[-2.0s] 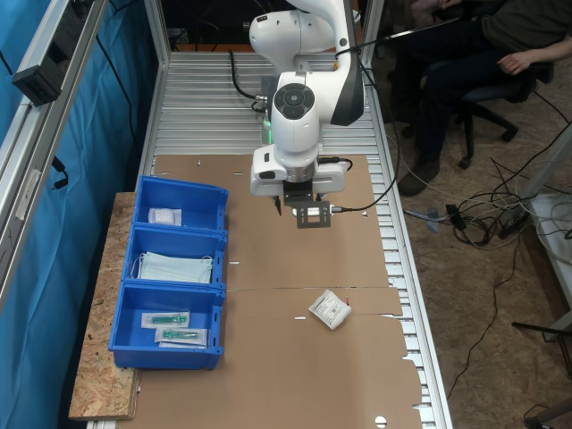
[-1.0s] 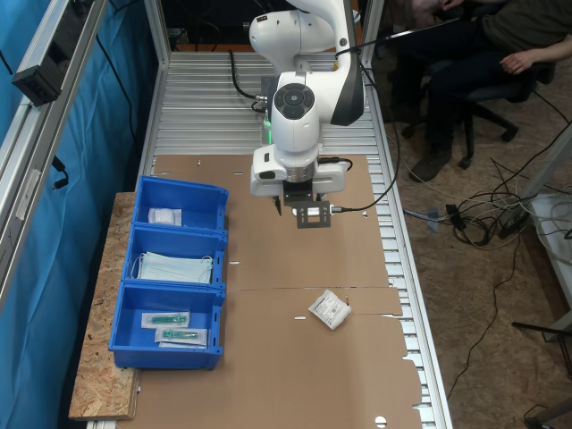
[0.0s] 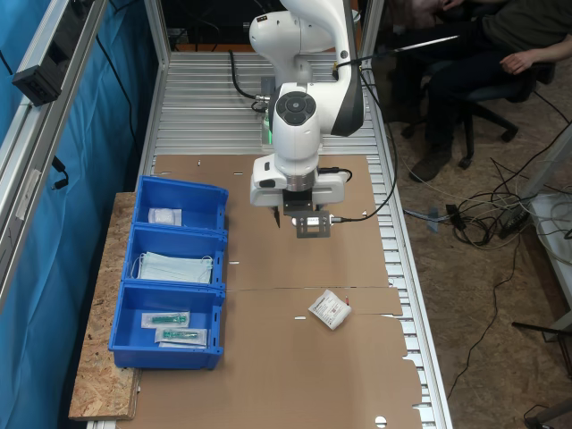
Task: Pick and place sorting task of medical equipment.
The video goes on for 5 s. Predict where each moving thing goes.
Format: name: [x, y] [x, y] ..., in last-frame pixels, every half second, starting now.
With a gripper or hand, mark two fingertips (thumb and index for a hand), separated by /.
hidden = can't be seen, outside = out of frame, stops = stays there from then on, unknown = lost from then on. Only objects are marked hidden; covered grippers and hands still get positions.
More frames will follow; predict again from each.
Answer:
human hand on the left: [500, 61]/[503, 67] [500, 61]/[503, 67] [500, 61]/[503, 67] [500, 61]/[503, 67] [500, 61]/[503, 67] [500, 61]/[503, 67] [500, 61]/[503, 67] [500, 61]/[503, 67] [500, 61]/[503, 67] [500, 61]/[503, 67] [518, 45]/[525, 57]
gripper: [280, 224]/[314, 223] [287, 249]/[321, 247] [299, 270]/[334, 267] [318, 275]/[352, 269] [321, 284]/[353, 275] [316, 302]/[346, 292] [313, 309]/[342, 298] [316, 309]/[345, 298] [318, 310]/[347, 298] [318, 315]/[346, 304] [318, 315]/[346, 303]

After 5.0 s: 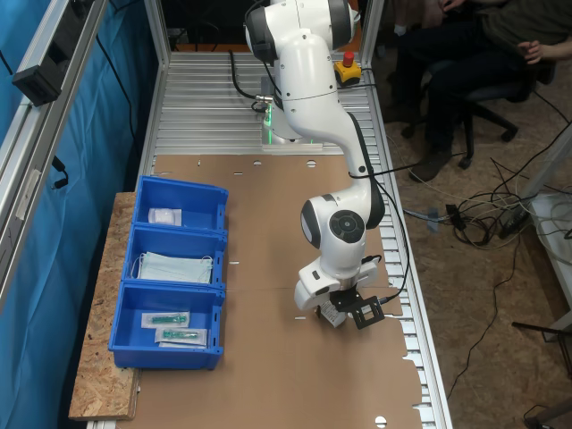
human hand on the left: [518, 45]/[525, 57] [505, 57]/[505, 69] [502, 60]/[504, 69] stops
gripper: [318, 315]/[346, 303] [318, 315]/[346, 303] [318, 315]/[346, 303] [319, 314]/[346, 302] [319, 314]/[347, 302] [319, 313]/[347, 302] [319, 313]/[347, 301] [319, 313]/[347, 301] [321, 313]/[345, 302] [329, 309]/[337, 306] [330, 309]/[336, 306]

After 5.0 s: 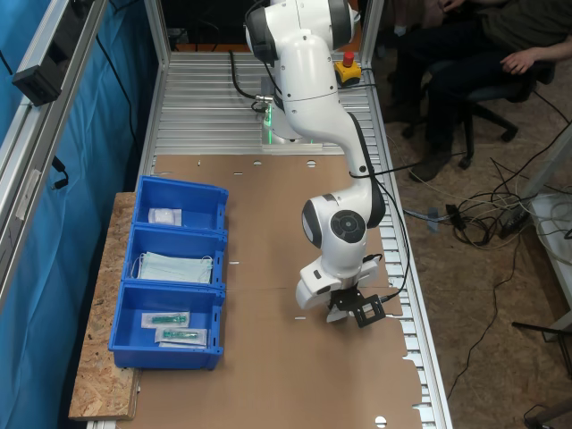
white gauze packet: [338, 307] [334, 302] [292, 278] [269, 254] [251, 230] [232, 206] [221, 203] [209, 199] [192, 195] [181, 198] [180, 201]
gripper: [330, 309]/[336, 306] [327, 306]/[334, 304] [292, 284]/[299, 282] [239, 253]/[247, 254] [226, 225]/[234, 226] [229, 209]/[236, 210] [225, 205]/[232, 206] [213, 201]/[220, 202] [196, 195]/[203, 197] [183, 196]/[189, 198] [182, 197]/[189, 200]

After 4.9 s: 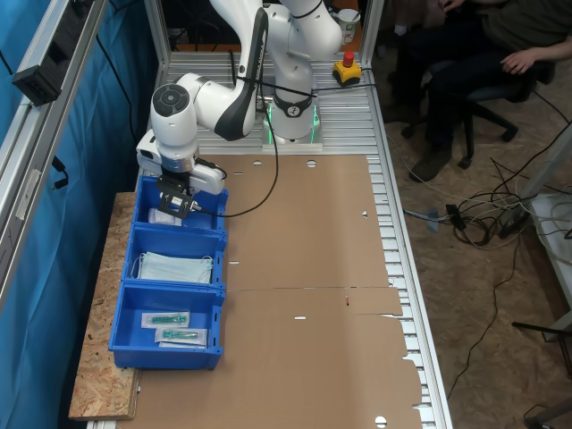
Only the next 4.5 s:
white gauze packet: [180, 201] [181, 202] [181, 202] [186, 213] [189, 217] stops
gripper: [182, 197]/[188, 200] [182, 198]/[189, 200] [182, 198]/[189, 200] [181, 197]/[190, 201] [171, 194]/[199, 204] [174, 201]/[205, 211] [216, 219]/[251, 224] [259, 227]/[294, 227] [282, 228]/[317, 226] [286, 229]/[321, 226]

